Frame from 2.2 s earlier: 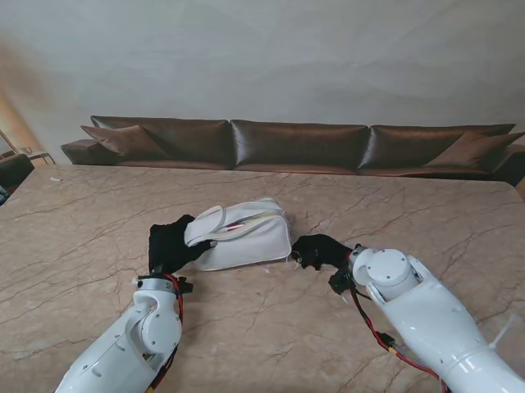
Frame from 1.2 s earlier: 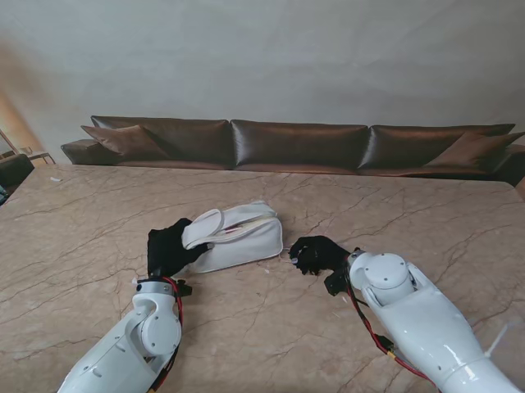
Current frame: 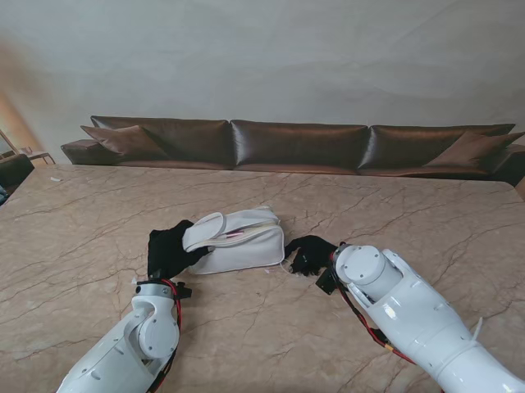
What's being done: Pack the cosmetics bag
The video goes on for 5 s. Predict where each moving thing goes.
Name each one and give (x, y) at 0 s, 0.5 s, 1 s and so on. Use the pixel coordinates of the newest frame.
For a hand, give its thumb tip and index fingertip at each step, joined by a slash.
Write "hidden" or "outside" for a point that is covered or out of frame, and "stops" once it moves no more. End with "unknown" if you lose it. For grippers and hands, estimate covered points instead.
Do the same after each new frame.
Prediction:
white zippered cosmetics bag: (235, 242) (235, 241) (235, 241) (237, 240) (240, 239) (243, 240) (246, 240) (249, 240) (251, 241) (253, 242) (258, 244)
left hand: (212, 248)/(198, 225) (212, 247)/(198, 224) (211, 247)/(197, 224) (212, 247)/(198, 225) (214, 248)/(201, 225) (216, 252)/(205, 226) (220, 251)/(210, 226) (224, 248)/(216, 223) (223, 253)/(217, 228) (222, 259)/(219, 233) (229, 259)/(227, 233)
right hand: (292, 269)/(285, 256) (290, 266)/(289, 254) (291, 265)/(288, 256) (291, 262)/(288, 258) (297, 260)/(293, 253) (301, 257)/(297, 248) (306, 256)/(303, 246) (313, 256)/(311, 244) (313, 247)/(311, 236) (313, 238)/(312, 228) (310, 232)/(307, 222)

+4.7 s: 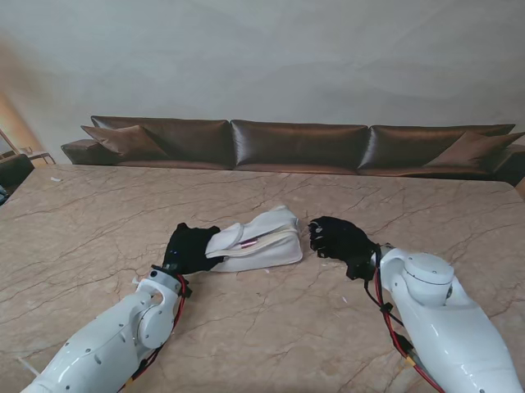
white zippered cosmetics bag: (255, 242) (260, 245) (262, 246) (262, 249) (262, 249) (263, 247) (263, 248) (264, 247) (271, 254) (272, 257) (270, 258)
left hand: (226, 258)/(222, 233) (232, 259)/(231, 234) (231, 262)/(232, 237) (231, 267)/(236, 241) (232, 268)/(235, 241) (234, 266)/(232, 240) (239, 262)/(231, 240) (241, 258)/(231, 235) (248, 263)/(240, 239) (246, 269)/(241, 242) (246, 268)/(238, 244)
right hand: (314, 235)/(311, 225) (306, 230)/(303, 219) (293, 234)/(288, 222) (283, 238)/(279, 226) (289, 239)/(286, 227) (303, 239)/(301, 227) (311, 242)/(309, 229) (316, 242)/(313, 229) (313, 238)/(307, 226) (290, 241)/(282, 232) (288, 241)/(280, 232)

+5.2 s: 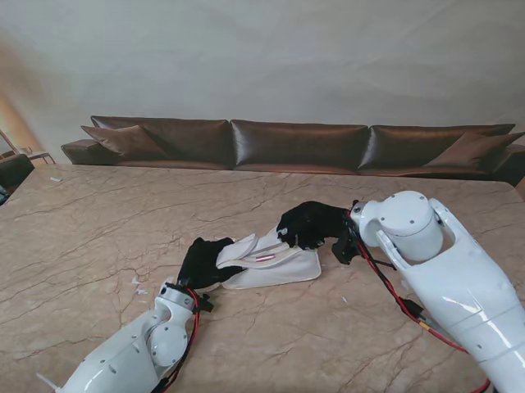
left hand: (245, 268)/(236, 244) (249, 266)/(239, 245) (249, 268)/(240, 246) (250, 269)/(240, 247) (250, 270)/(240, 248) (250, 269)/(240, 247) (250, 269)/(240, 247) (250, 269)/(240, 247) (250, 269)/(240, 248) (247, 269)/(239, 243) (215, 251)/(212, 226)
right hand: (287, 241)/(280, 232) (284, 239)/(276, 231) (271, 245)/(264, 237) (261, 250)/(255, 241) (265, 250)/(259, 242) (285, 242)/(282, 235) (308, 241)/(299, 223) (302, 264)/(291, 216) (295, 266)/(280, 220) (293, 266)/(281, 231) (291, 263)/(284, 235)

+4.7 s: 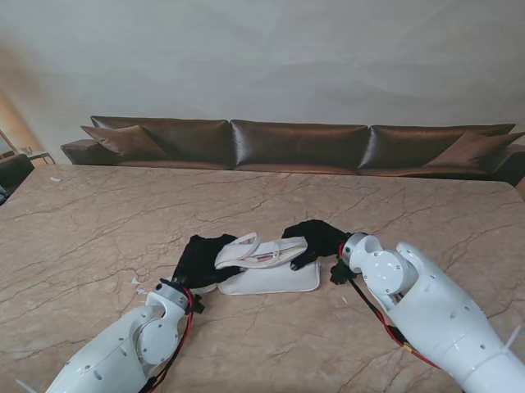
white zippered cosmetics bag: (265, 264) (259, 262) (258, 261) (258, 261) (258, 261) (257, 261) stops
left hand: (244, 269)/(239, 241) (199, 242)/(197, 218) (214, 253)/(216, 244) (246, 275)/(252, 270) (256, 272)/(258, 261) (267, 269)/(265, 252) (277, 265)/(270, 244) (276, 261)/(273, 245) (274, 257)/(276, 246) (279, 256)/(270, 241) (273, 248)/(268, 239)

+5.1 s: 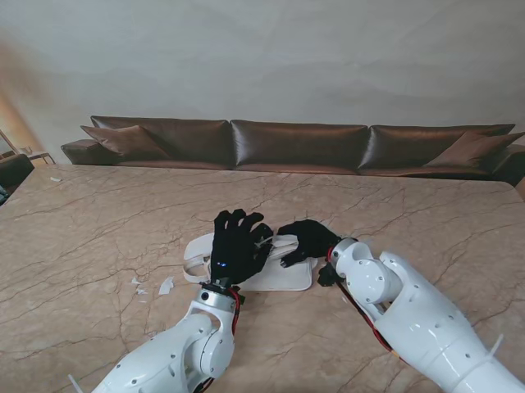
left hand: (271, 246)/(268, 239) (261, 242)/(262, 236) (252, 242)/(255, 235) (243, 242)/(247, 234) (224, 240)/(228, 231) (208, 239)/(208, 231) (201, 240)/(197, 234) (200, 245)/(195, 240) (203, 246)/(200, 240) (206, 249)/(205, 240) (210, 247)/(208, 239)
right hand: (283, 263)/(278, 234) (284, 267)/(278, 238) (282, 267)/(277, 238) (280, 266)/(275, 238) (280, 265)/(275, 236) (281, 264)/(278, 235) (284, 265)/(282, 235) (287, 265)/(287, 234) (285, 271)/(281, 226) (273, 271)/(266, 214) (264, 270)/(255, 210)

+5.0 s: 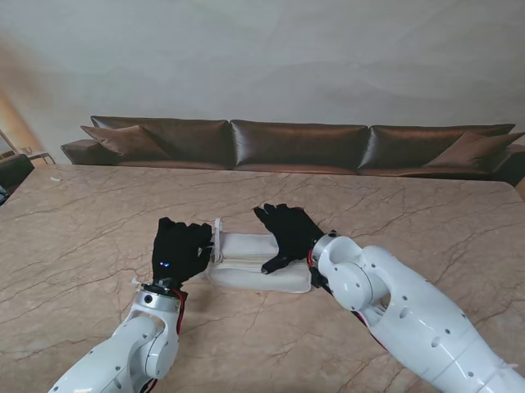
white zippered cosmetics bag: (256, 262) (256, 262) (256, 260) (256, 257) (261, 252) (263, 249) (266, 246) (269, 244) (269, 242) (267, 238) (264, 237)
left hand: (210, 247)/(208, 239) (210, 247)/(209, 238) (203, 251)/(199, 243) (198, 249)/(192, 244) (199, 249)/(184, 246) (204, 247)/(194, 243) (206, 242)/(199, 239) (204, 232)/(194, 232) (201, 227)/(186, 227) (201, 230)/(186, 229) (198, 232)/(189, 232)
right hand: (264, 270)/(255, 210) (243, 278)/(232, 217) (240, 274)/(224, 222) (240, 262)/(231, 227) (244, 252)/(241, 228) (246, 249)/(246, 225) (250, 247)/(251, 222) (254, 244)/(257, 219) (259, 238)/(265, 214) (263, 230)/(274, 208) (263, 230)/(275, 207)

